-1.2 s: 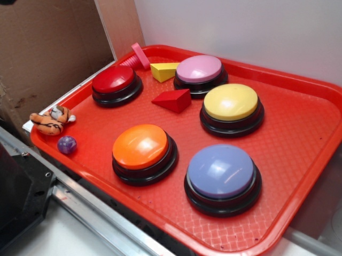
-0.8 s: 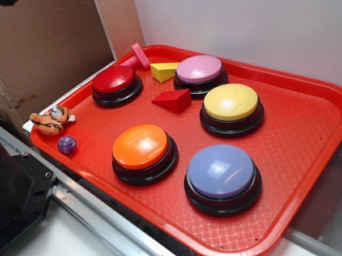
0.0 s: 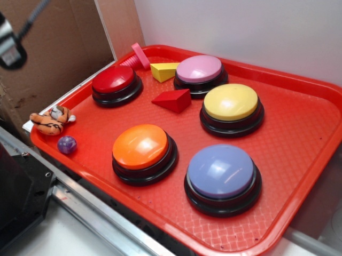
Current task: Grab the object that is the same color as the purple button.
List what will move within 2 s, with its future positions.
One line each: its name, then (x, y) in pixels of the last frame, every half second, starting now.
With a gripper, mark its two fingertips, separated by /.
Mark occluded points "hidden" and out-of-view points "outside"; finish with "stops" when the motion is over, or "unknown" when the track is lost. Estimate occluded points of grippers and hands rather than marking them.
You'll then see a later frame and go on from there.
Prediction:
robot's right gripper: (8, 35)/(25, 55) (31, 83)/(46, 108) (45, 117)/(67, 139) (57, 131)/(82, 151) (62, 140)/(79, 153)

